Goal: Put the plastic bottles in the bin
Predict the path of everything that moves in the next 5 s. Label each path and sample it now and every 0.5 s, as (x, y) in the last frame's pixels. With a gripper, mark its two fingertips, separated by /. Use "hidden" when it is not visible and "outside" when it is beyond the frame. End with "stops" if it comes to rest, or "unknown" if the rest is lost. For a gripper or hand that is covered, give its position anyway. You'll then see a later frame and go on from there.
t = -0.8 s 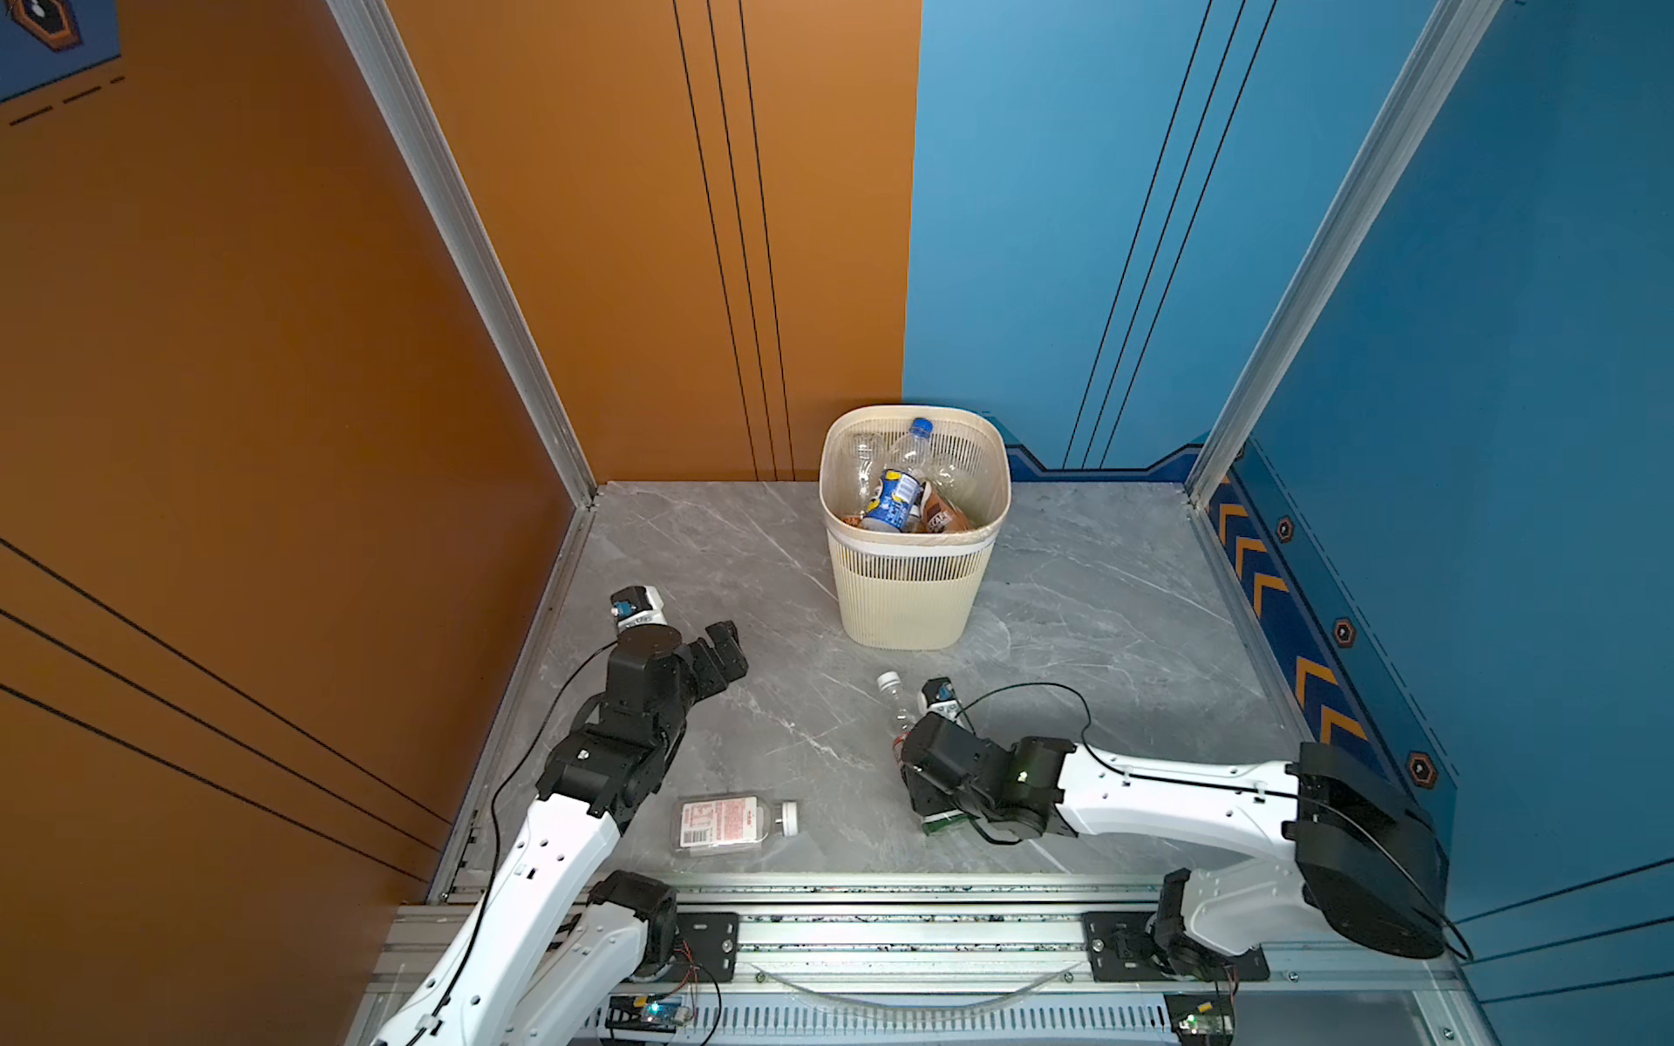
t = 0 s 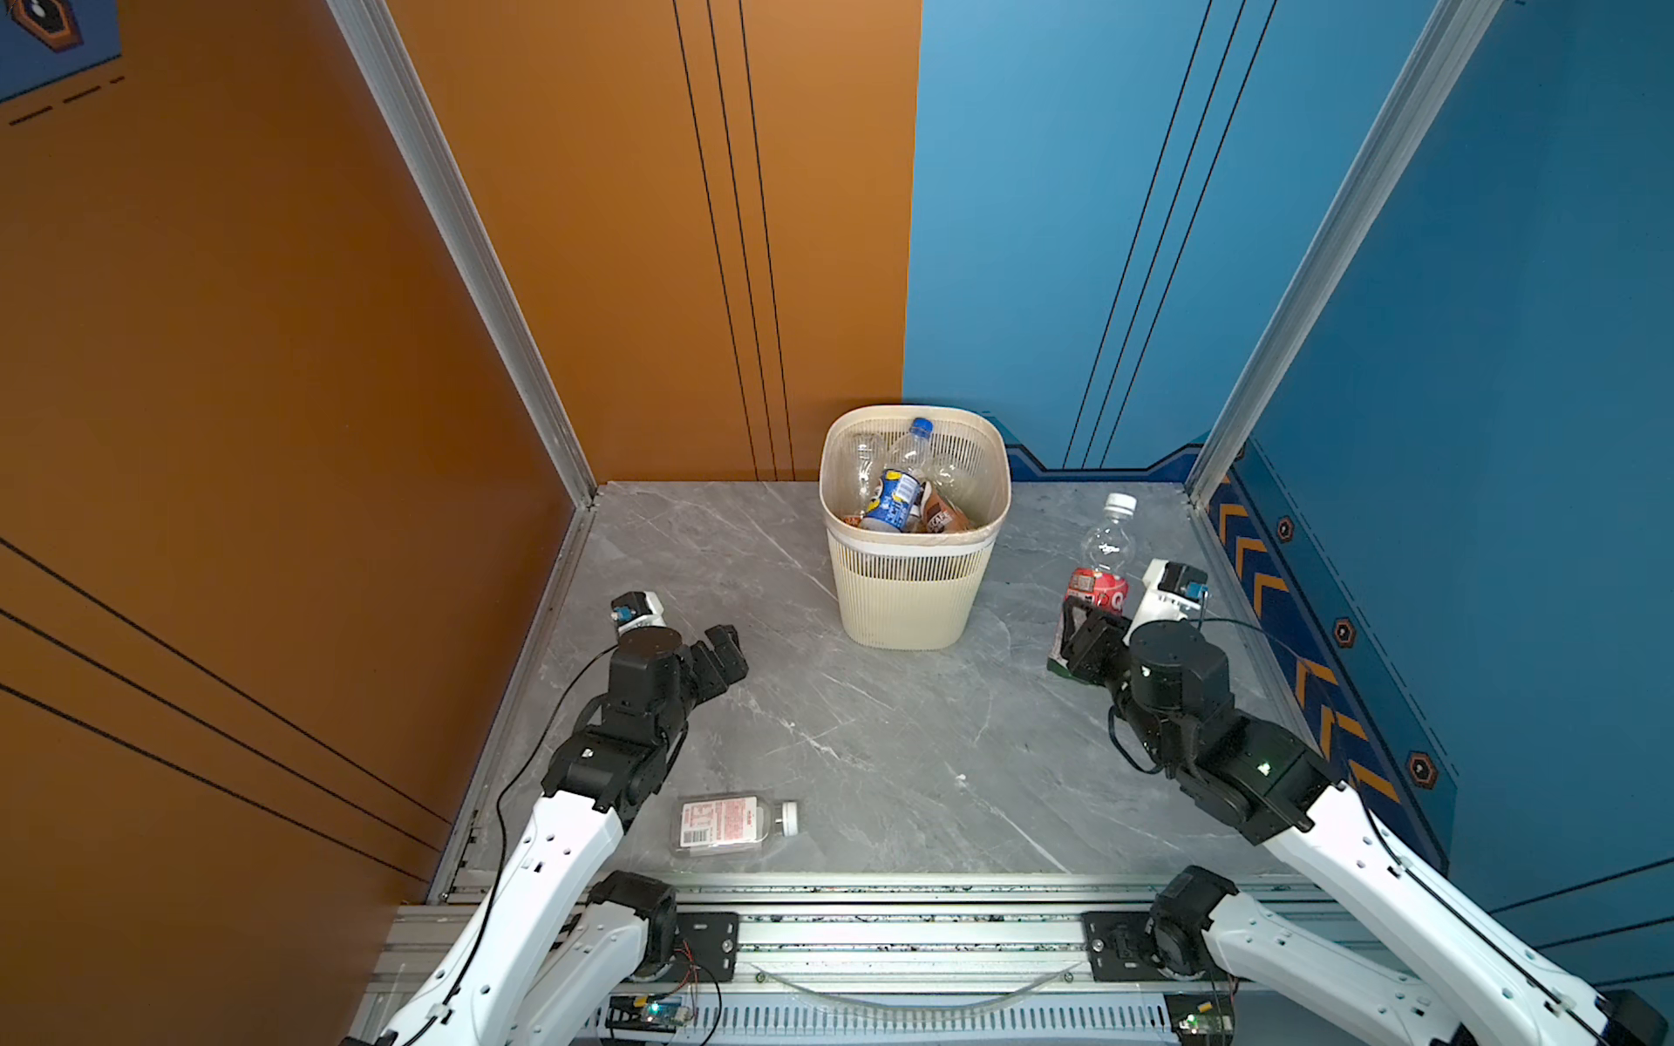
clear bottle with red label: (1093, 591) (1024, 487) (965, 430) (937, 497) stops
clear bottle with pink label: (735, 824) (735, 824) (735, 824) (735, 824) (735, 824) (735, 824) (735, 824) (735, 824) (736, 821) (749, 803) (796, 742)
robot's left gripper: (673, 659)/(733, 630) (670, 663)/(729, 633) (661, 671)/(719, 639) (658, 680)/(716, 647) (665, 688)/(722, 653) (665, 696)/(722, 661) (659, 691)/(716, 657) (653, 693)/(709, 658) (651, 694)/(707, 658) (649, 694)/(704, 657) (676, 669)/(726, 640)
robot's right gripper: (1068, 602)/(1104, 615) (984, 461)/(1023, 470) (946, 426)/(983, 433) (936, 421)/(1002, 438) (1018, 526)/(1083, 541) (904, 675)/(964, 653) (748, 835)/(783, 767) (726, 851)/(753, 779) (722, 858)/(748, 789) (725, 828)/(746, 784) (772, 766)/(802, 731)

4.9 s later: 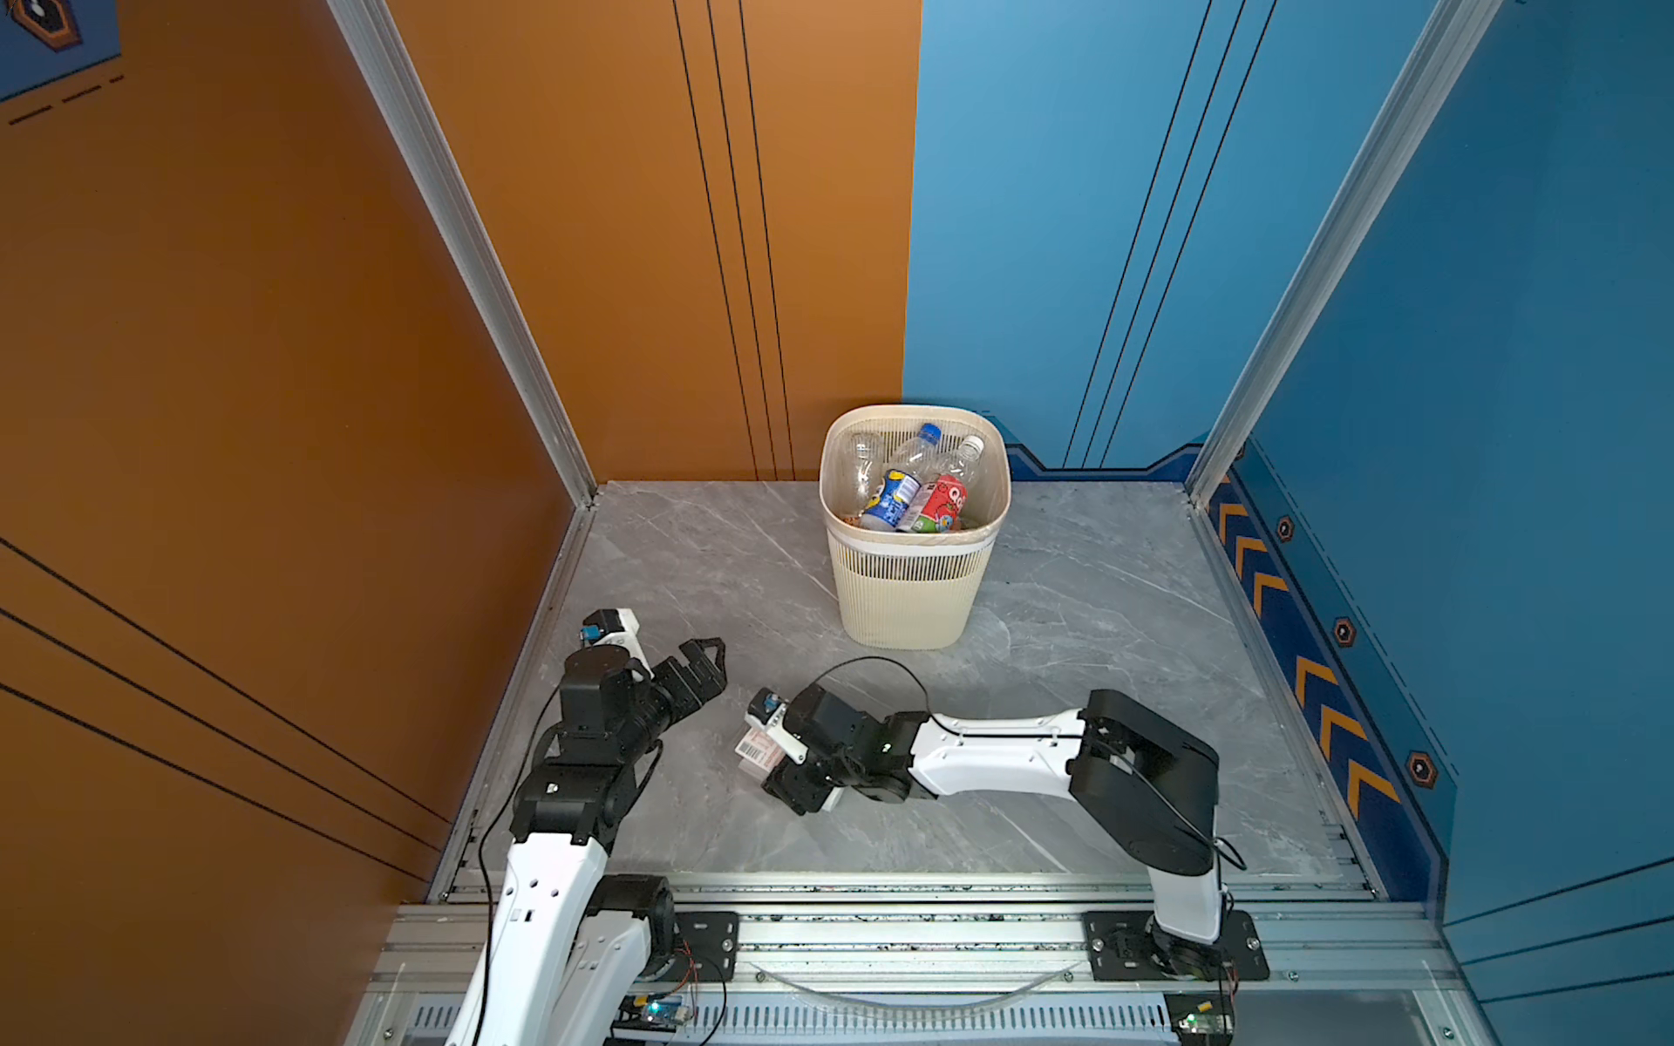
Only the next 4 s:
clear bottle with pink label: (785, 769) (842, 634) (899, 500) (897, 456) (876, 479) stops
robot's left gripper: (669, 675)/(721, 644) (680, 658)/(730, 632) (680, 649)/(731, 628) (681, 650)/(732, 629) (682, 651)/(732, 629) (683, 634)/(734, 613) (679, 660)/(747, 663) (633, 660)/(696, 650) (652, 626)/(715, 621)
robot's right gripper: (766, 786)/(793, 748) (783, 701)/(819, 667) (866, 527)/(914, 505) (872, 462)/(919, 444) (866, 454)/(935, 428) (997, 538)/(1074, 524) (1093, 663)/(1174, 672) (1095, 653)/(1165, 662) (1089, 620)/(1157, 628)

